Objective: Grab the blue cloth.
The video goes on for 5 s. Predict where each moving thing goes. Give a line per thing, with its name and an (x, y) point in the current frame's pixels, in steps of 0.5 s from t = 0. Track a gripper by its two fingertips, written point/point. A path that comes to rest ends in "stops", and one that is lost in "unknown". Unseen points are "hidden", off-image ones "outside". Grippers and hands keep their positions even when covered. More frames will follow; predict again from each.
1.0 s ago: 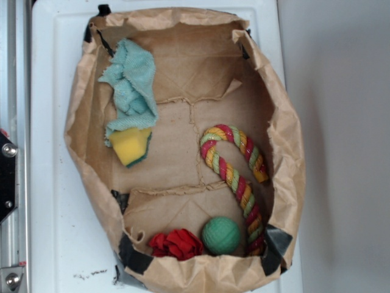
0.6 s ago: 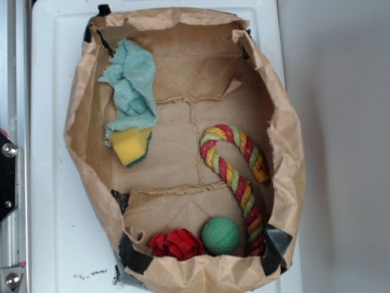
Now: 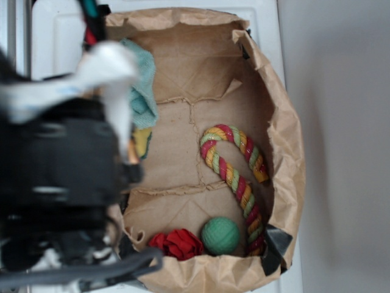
blue cloth: (130, 90) hidden (130, 90) (130, 90) (130, 90) (130, 90) (130, 91) (130, 92) (130, 94) (130, 96) (136, 99)
yellow sponge: (130, 143) (130, 143) (130, 143) (130, 143) (130, 143) (130, 143) (129, 143) (128, 142) (128, 141) (127, 143) (129, 151)
robot's right gripper: (105, 138)/(122, 221) (165, 105)/(187, 168) (176, 93)/(202, 152) (175, 92)/(202, 150) (132, 52)/(185, 84) (146, 48)/(207, 65) (150, 65)/(205, 81) (145, 84)/(194, 104) (142, 84)/(183, 104) (153, 93)/(170, 102) (166, 80)/(179, 90)

